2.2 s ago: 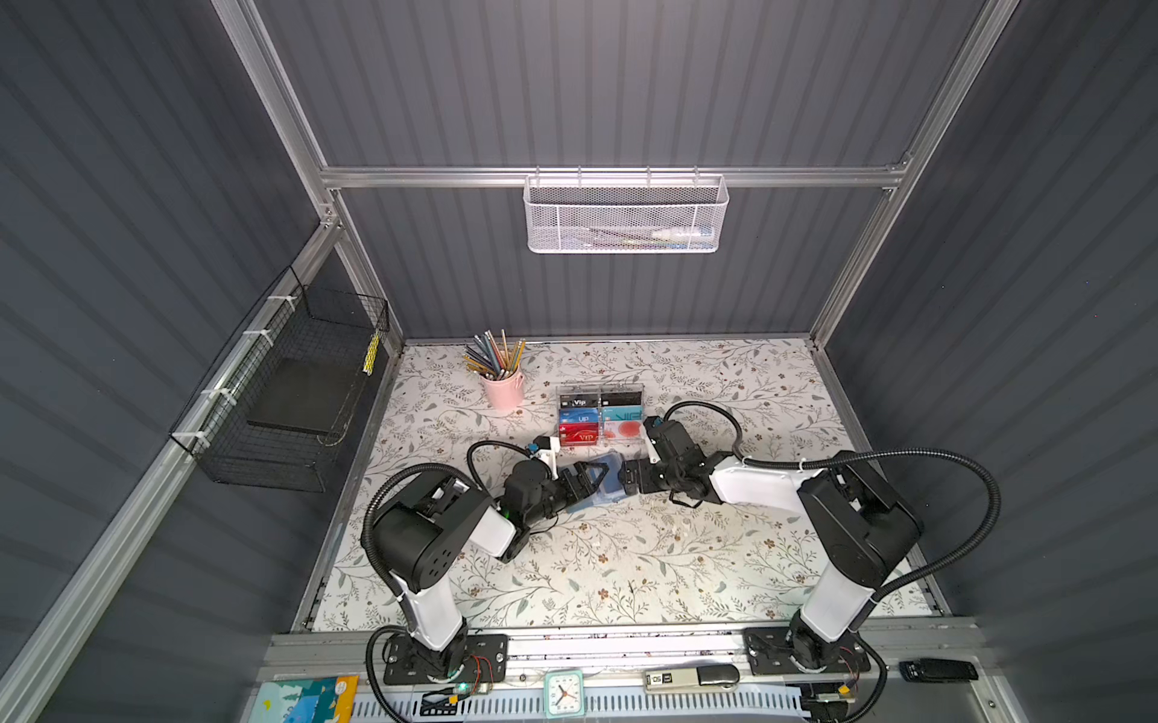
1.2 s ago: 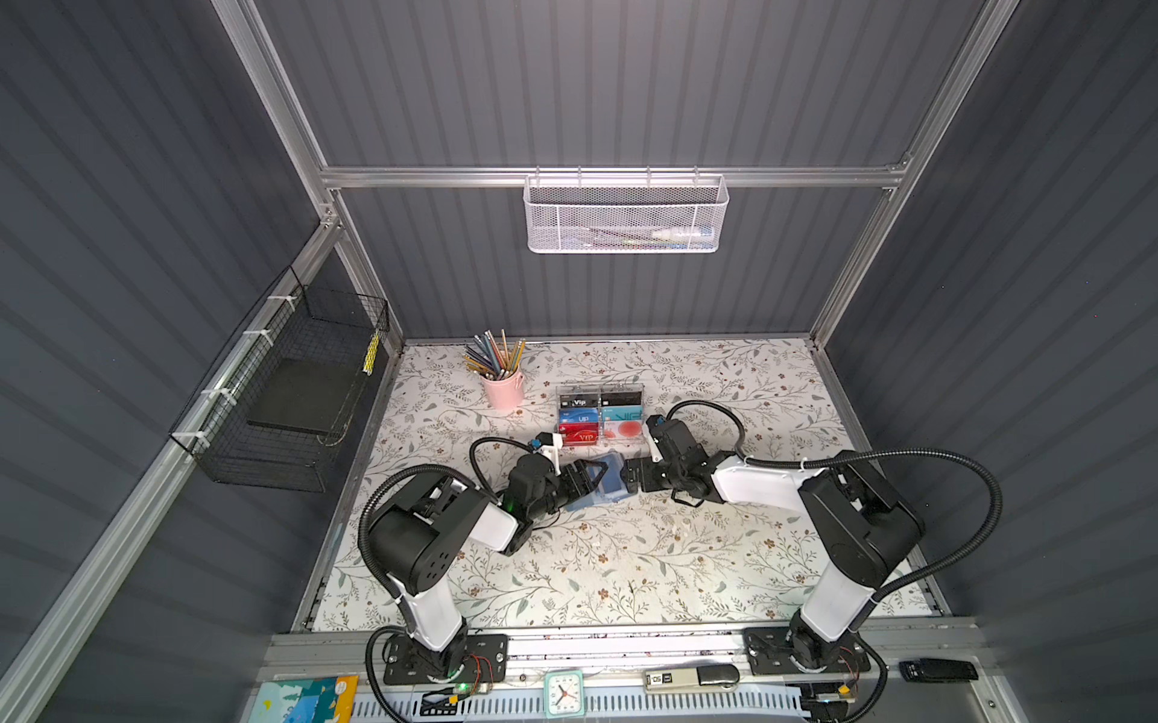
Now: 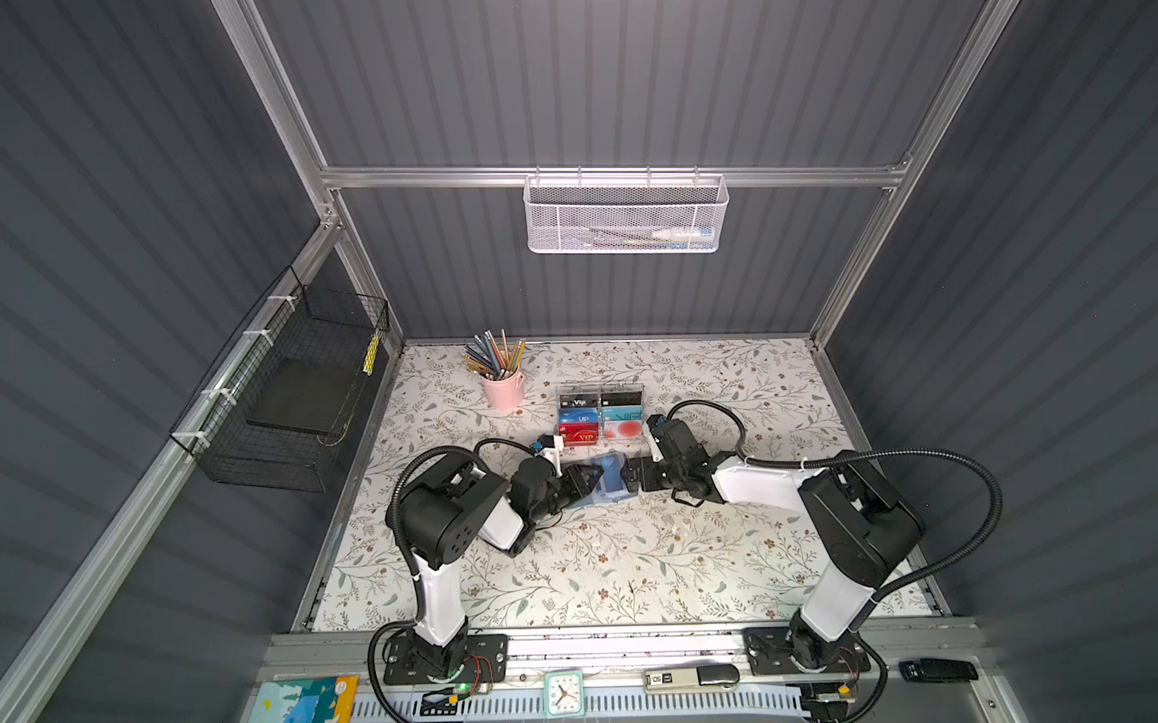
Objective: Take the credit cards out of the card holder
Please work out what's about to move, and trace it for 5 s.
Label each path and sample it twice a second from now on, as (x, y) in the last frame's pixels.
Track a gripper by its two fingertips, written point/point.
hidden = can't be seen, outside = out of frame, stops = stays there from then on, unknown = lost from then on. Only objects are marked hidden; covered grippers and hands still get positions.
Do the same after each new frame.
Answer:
blue credit card: (610, 474) (612, 474) (610, 474) (601, 468) (589, 461) (568, 446) hidden hidden hidden hidden hidden
robot's left gripper: (596, 474)/(603, 470) (601, 473)/(601, 473) (599, 473)/(600, 472) (594, 470)/(595, 470) (586, 461)/(587, 461) (563, 438)/(564, 437) (529, 454)/(530, 453) (533, 464)/(534, 463) (549, 467)/(549, 466) (558, 468)/(558, 467) (561, 461)/(562, 460)
robot's right gripper: (623, 474)/(660, 469) (623, 473)/(661, 469) (624, 472)/(662, 468) (625, 473)/(662, 468) (632, 479)/(670, 475) (626, 483)/(662, 472) (596, 481)/(631, 457) (561, 493)/(593, 463) (563, 476)/(587, 454) (566, 472)/(582, 456) (569, 472)/(578, 463)

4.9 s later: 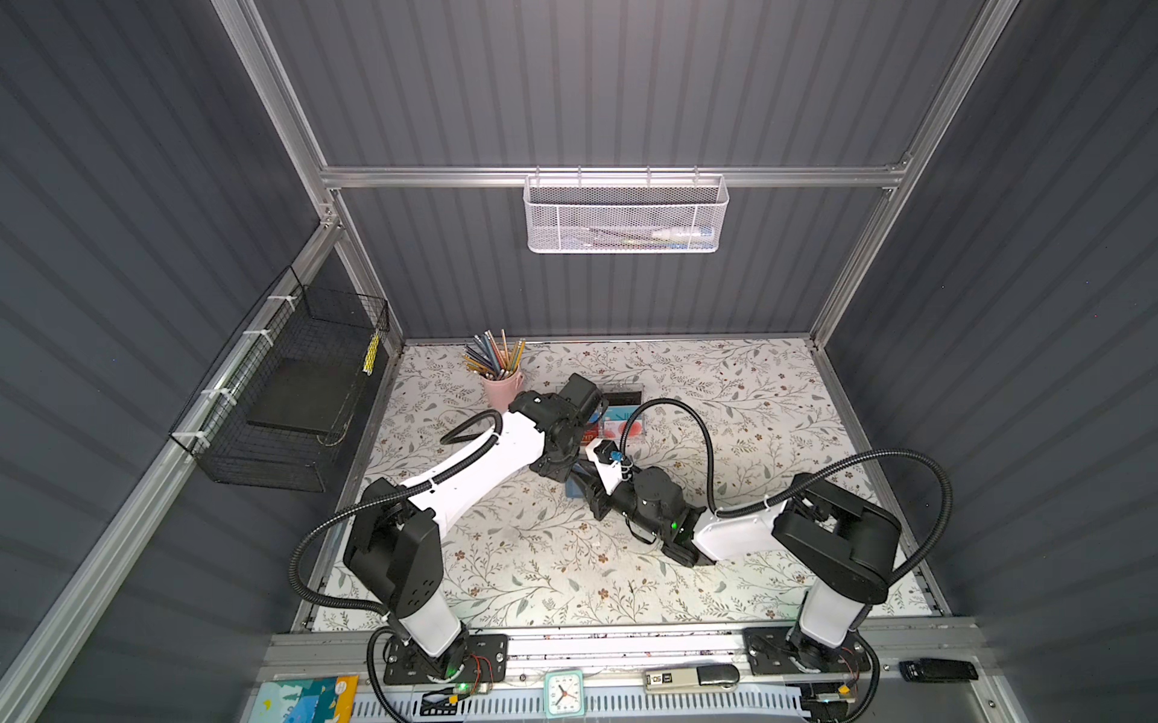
blue credit card: hidden hidden hidden (579, 470) (575, 467) (576, 468) (578, 467) (579, 465) hidden hidden (584, 416)
robot's left gripper: (561, 461)/(562, 460) (562, 461)/(562, 460) (561, 463)/(562, 461) (560, 462)/(564, 452) (525, 475)/(547, 431) (551, 473)/(563, 448) (560, 464)/(565, 453) (562, 459)/(562, 458) (559, 453)/(559, 452) (563, 412)/(563, 411) (561, 416)/(561, 415)
robot's right gripper: (568, 472)/(578, 462) (574, 468)/(576, 465) (573, 470)/(575, 468) (574, 475)/(576, 474) (584, 472)/(585, 471) (585, 474)/(587, 473) (586, 474)/(588, 472) (587, 474)/(589, 473) (590, 473)/(604, 459) (617, 461)/(658, 441) (642, 464)/(684, 451)

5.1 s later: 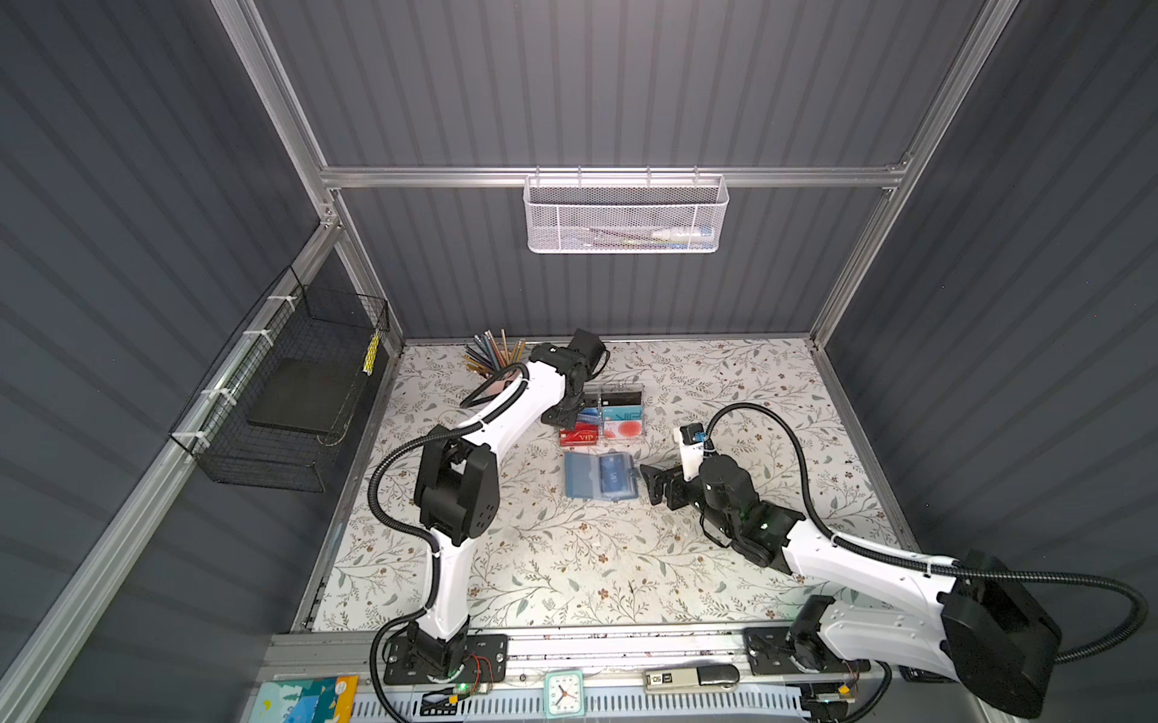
robot's left gripper: (560, 414)/(561, 413) (556, 418)/(556, 417) (558, 412)/(558, 411) (558, 414)/(558, 413) (556, 417)/(556, 415) (558, 415)/(559, 411) (564, 406)/(564, 402) (563, 411)/(570, 393) (535, 437)/(571, 406) (544, 462)/(586, 450) (573, 475)/(612, 469)
robot's right gripper: (642, 466)/(683, 453) (641, 465)/(681, 451) (640, 467)/(680, 453) (643, 465)/(683, 452) (642, 467)/(680, 452) (640, 467)/(679, 452) (640, 467)/(678, 452) (640, 468)/(678, 454) (642, 466)/(679, 456) (637, 475)/(673, 469) (636, 484)/(673, 480)

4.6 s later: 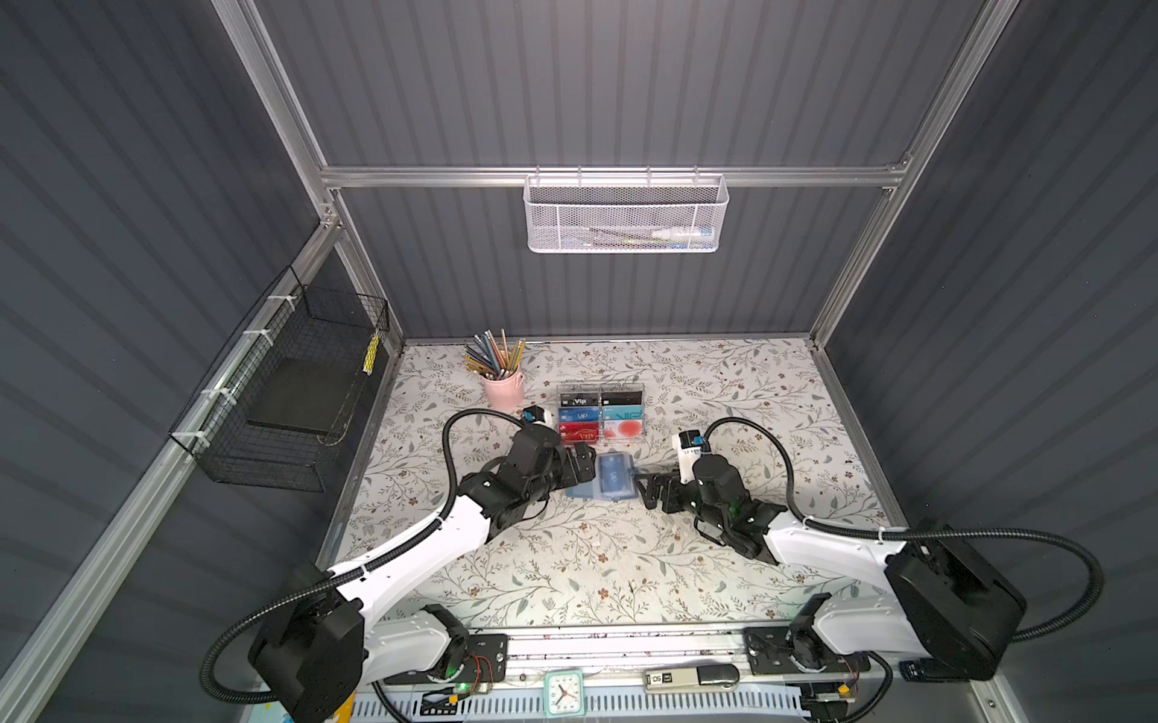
robot's left gripper: (553, 463)/(594, 453) (574, 477)/(612, 472) (585, 476)/(621, 469) (583, 480)/(616, 469) (585, 479)/(616, 466) (582, 478)/(613, 465) (580, 478)/(609, 463) (576, 477)/(601, 460) (556, 474)/(580, 451) (551, 475)/(570, 448) (549, 469)/(563, 440)
robot's right gripper: (636, 478)/(672, 473) (636, 483)/(674, 479) (635, 476)/(673, 473) (631, 476)/(668, 474) (624, 481)/(662, 476) (622, 482)/(659, 477) (617, 476)/(654, 472) (605, 479)/(641, 474) (590, 484)/(627, 477) (580, 476)/(617, 468) (573, 479)/(611, 468)

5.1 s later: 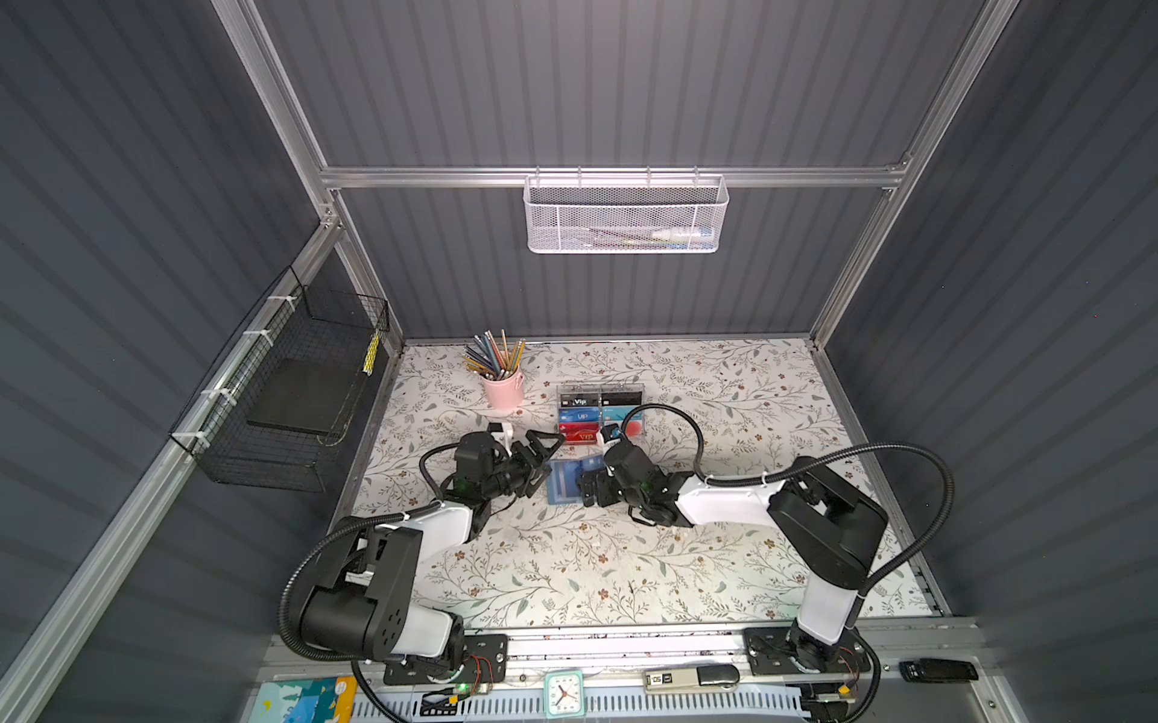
robot's right gripper: (576, 480)/(615, 469) (569, 486)/(604, 475) (562, 490)/(589, 484) (559, 488)/(579, 486) (570, 494)/(588, 494) (573, 495)/(590, 496) (574, 494)/(588, 496) (573, 491)/(586, 493) (571, 490)/(583, 492) (576, 475)/(589, 478) (574, 472)/(588, 475)

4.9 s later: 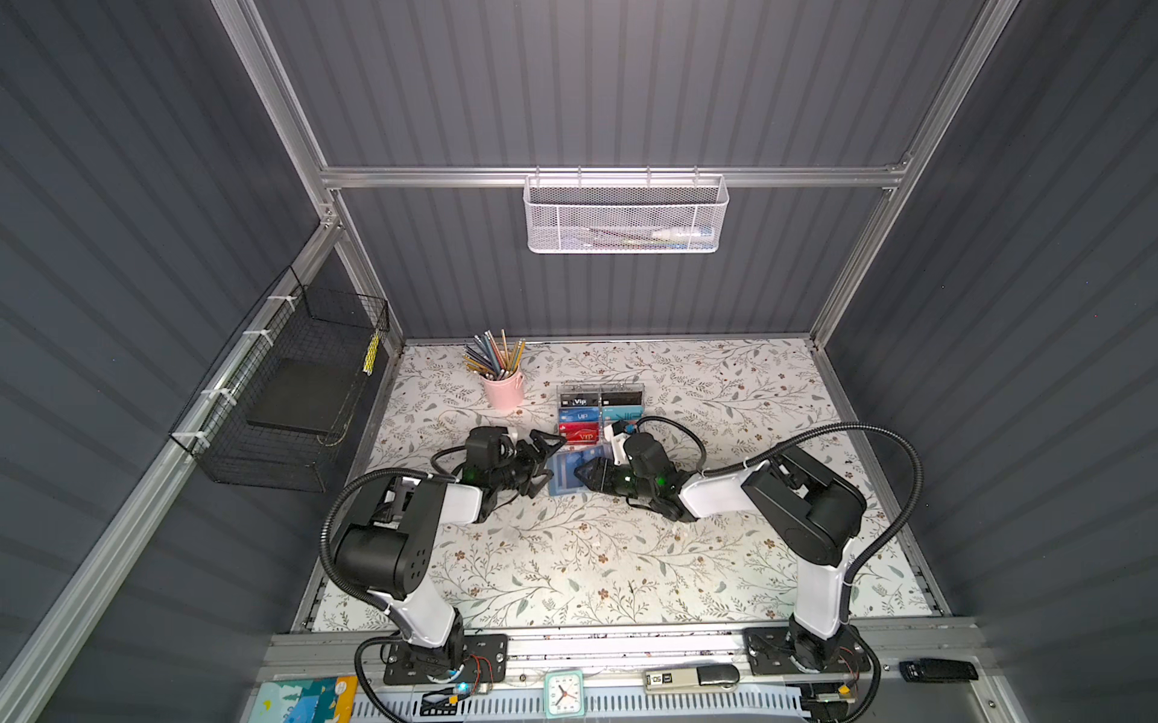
robot's left gripper: (553, 471)/(566, 440) (556, 467)/(567, 437) (556, 468)/(566, 439) (556, 468)/(566, 439) (556, 468)/(565, 440) (556, 468)/(565, 440) (553, 473)/(565, 445) (565, 454)/(587, 433) (571, 446)/(590, 434) (577, 441)/(591, 434) (579, 439)/(587, 434)
robot's right gripper: (575, 472)/(588, 475) (572, 475)/(585, 478) (568, 475)/(581, 478) (568, 474)/(579, 478) (578, 471)/(580, 472) (581, 474)/(582, 474) (596, 468)/(597, 469) (608, 458)/(609, 458) stops

